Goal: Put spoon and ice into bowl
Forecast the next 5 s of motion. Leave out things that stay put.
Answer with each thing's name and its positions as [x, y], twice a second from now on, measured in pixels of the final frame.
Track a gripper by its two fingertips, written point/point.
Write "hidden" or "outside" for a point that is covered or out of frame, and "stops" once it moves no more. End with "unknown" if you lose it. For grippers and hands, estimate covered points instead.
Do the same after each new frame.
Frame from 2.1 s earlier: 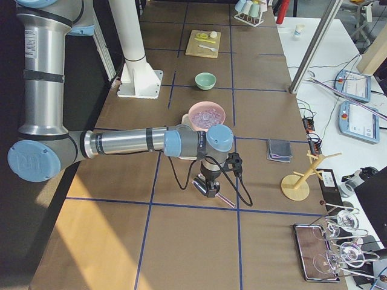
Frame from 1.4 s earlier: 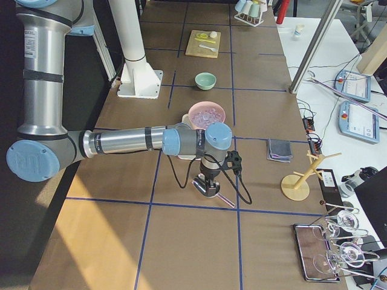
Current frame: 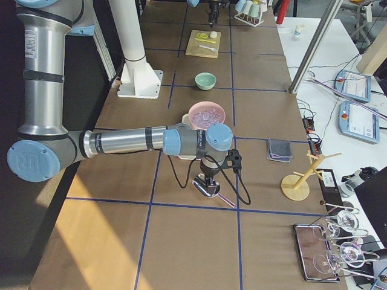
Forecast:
white plastic spoon: [208, 48] [208, 48] [208, 48] [208, 48] [208, 48] [208, 48] [204, 54] [201, 62] [199, 68] [199, 75] [200, 80]
robot's left gripper: [214, 25]/[210, 28] [209, 38]/[204, 42] [208, 44]/[202, 48] [208, 46]/[203, 50] [209, 47]/[204, 51] [207, 49]/[206, 50] [209, 53]/[208, 54] [200, 64]/[200, 65] [198, 71]/[198, 72] [199, 74]/[199, 76] [198, 73]/[197, 77]
robot's right gripper: [205, 169]/[208, 189] [205, 169]/[208, 189] [205, 170]/[207, 190] [205, 170]/[207, 190] [205, 170]/[207, 190] [205, 170]/[207, 190] [205, 169]/[208, 189] [205, 167]/[207, 187] [205, 166]/[207, 186] [205, 165]/[207, 185] [204, 159]/[208, 178]

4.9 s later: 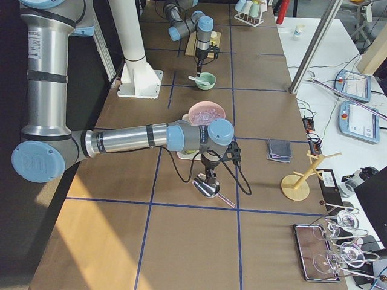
clear ice cube: [204, 120] [204, 120] [204, 120] [204, 120] [204, 120] [205, 114] [205, 106] [205, 98] [200, 82] [199, 76] [200, 78]
robot's left gripper: [198, 74]/[197, 77] [198, 70]/[197, 75] [201, 60]/[201, 64] [203, 58]/[202, 62] [203, 58]/[202, 62] [203, 58]/[202, 62] [203, 58]/[202, 62] [203, 57]/[202, 61] [203, 50]/[202, 54] [204, 43]/[203, 48] [204, 43]/[203, 48]
robot's right gripper: [204, 161]/[207, 180] [205, 133]/[207, 150] [209, 105]/[208, 120] [207, 105]/[207, 117] [204, 108]/[205, 120] [203, 112]/[204, 122] [204, 115]/[204, 118] [204, 97]/[204, 100] [200, 77]/[199, 80] [202, 72]/[200, 75] [203, 73]/[201, 79]

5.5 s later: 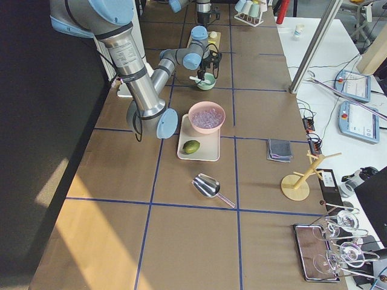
robot's left gripper: [204, 41]/[203, 46] [207, 33]/[206, 39] [214, 20]/[212, 26] [222, 7]/[219, 12] outside/[218, 3] outside/[215, 1] outside outside stops
robot's right gripper: [208, 69]/[203, 80] [213, 90]/[208, 104] [205, 133]/[204, 150] [197, 171]/[199, 191] [194, 178]/[197, 199] [198, 175]/[201, 196] [198, 174]/[200, 195] [199, 174]/[201, 195] stops

